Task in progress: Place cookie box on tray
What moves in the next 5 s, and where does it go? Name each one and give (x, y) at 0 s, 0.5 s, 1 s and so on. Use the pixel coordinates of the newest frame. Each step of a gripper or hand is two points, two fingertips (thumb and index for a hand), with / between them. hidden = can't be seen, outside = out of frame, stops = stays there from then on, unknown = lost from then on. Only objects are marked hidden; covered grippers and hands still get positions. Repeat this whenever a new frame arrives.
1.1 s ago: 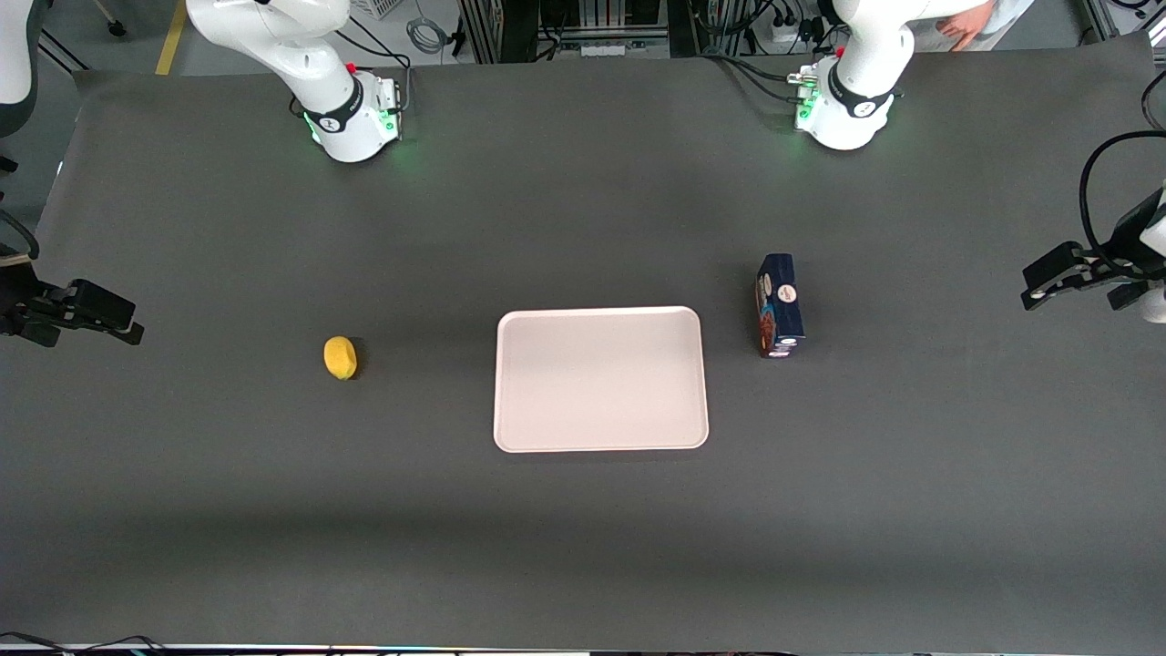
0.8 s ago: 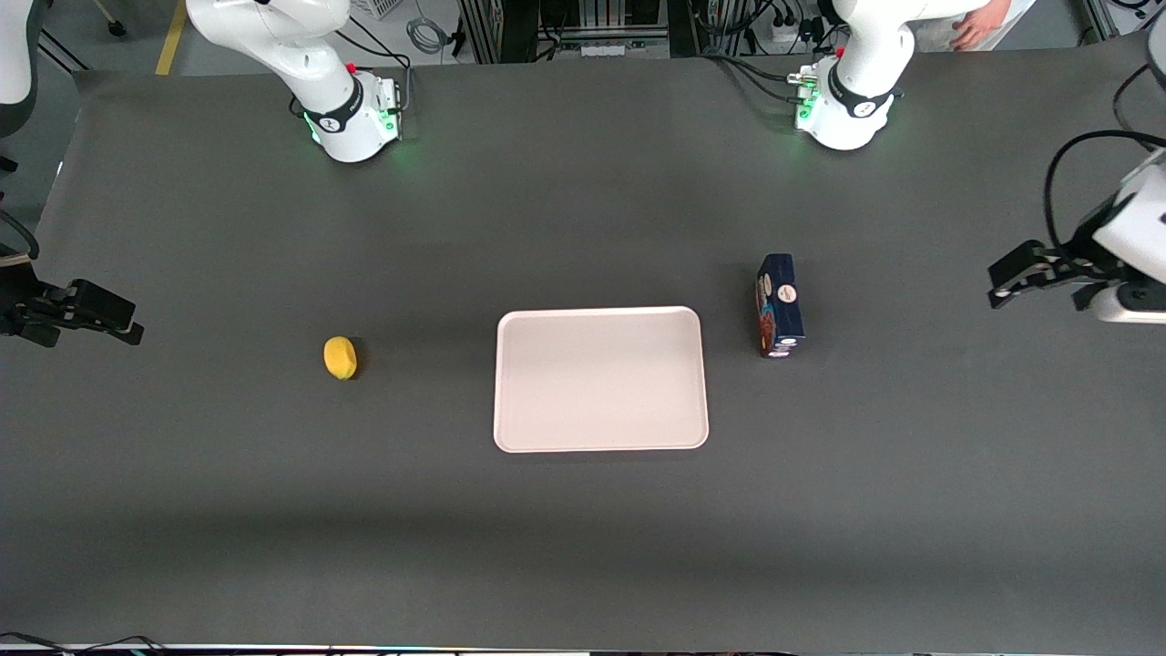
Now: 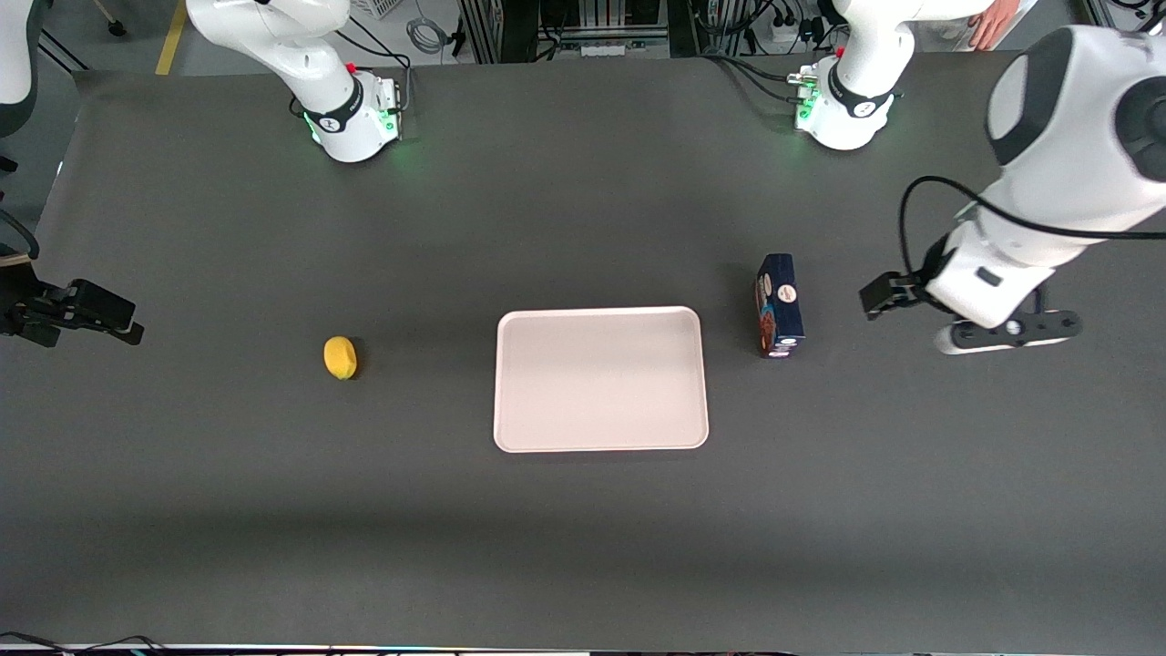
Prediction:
dark blue cookie box: (778, 304) (778, 304) (778, 304) (778, 304) (778, 304) (778, 304) (780, 305) (784, 308) (796, 316) (813, 326) (749, 337)
right gripper: (862, 292)/(869, 315) (789, 295)/(798, 315) (762, 292)/(785, 308) (746, 289)/(788, 301) (750, 295)/(791, 303) (755, 303)/(794, 306) (760, 305)/(794, 306) (766, 308)/(797, 307) (775, 313)/(810, 312) (788, 318)/(829, 318) (727, 328)/(767, 330)
human hand: (969, 24)/(971, 47) (977, 24)/(980, 47) (949, 29)/(955, 47) (923, 31)/(934, 48) (920, 33)/(929, 49) outside outside outside outside (909, 26)/(916, 44) outside

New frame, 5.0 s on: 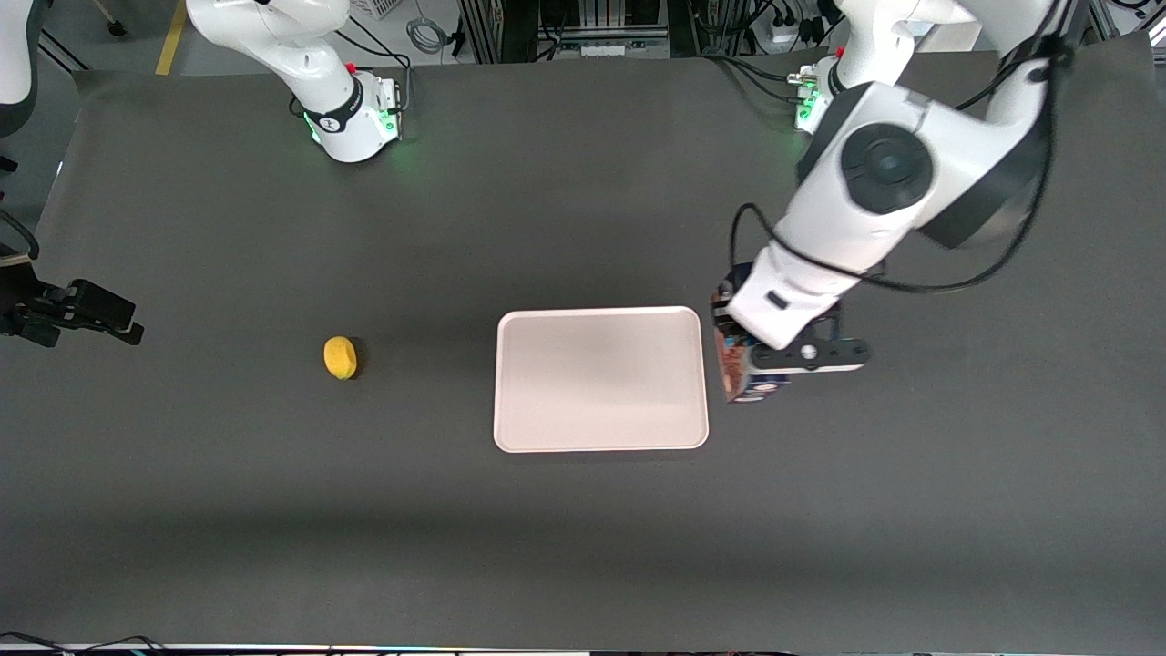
dark blue cookie box: (749, 337) (670, 352) (657, 368) stops
right gripper: (727, 328)/(767, 330) (654, 354)/(689, 354) (643, 368)/(674, 368) (647, 372)/(678, 372) (645, 376)/(680, 377) (632, 383)/(678, 384) (652, 384)/(676, 401) (829, 379)/(840, 405) (984, 355)/(989, 381) (1008, 314)/(1014, 341) (1010, 302)/(1014, 329)
human hand: outside (1022, 24)/(1020, 47) (1027, 29)/(1030, 49) (1026, 31)/(1026, 49) outside outside (1024, 31)/(1022, 49) outside outside outside (1057, 16)/(1073, 27)

